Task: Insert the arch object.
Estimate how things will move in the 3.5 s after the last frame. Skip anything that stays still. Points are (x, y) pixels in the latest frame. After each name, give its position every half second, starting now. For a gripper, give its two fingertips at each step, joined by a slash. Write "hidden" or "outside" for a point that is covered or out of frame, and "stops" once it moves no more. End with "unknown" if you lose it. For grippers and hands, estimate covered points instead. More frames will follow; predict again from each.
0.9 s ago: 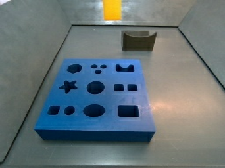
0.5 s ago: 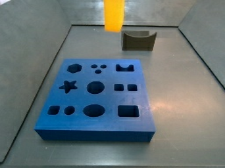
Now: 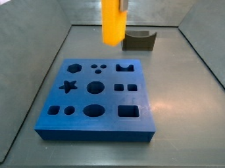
orange arch block: (114, 21) (114, 28) (119, 35) (127, 43) (130, 47) (124, 52) (127, 56) (129, 59)
gripper: (126, 10)/(109, 7) (123, 25)/(111, 20) (122, 35)/(116, 28) (127, 43)/(126, 36) (131, 48)/(130, 40) (124, 53)/(124, 45) (129, 55)/(128, 48) (128, 67)/(128, 59)

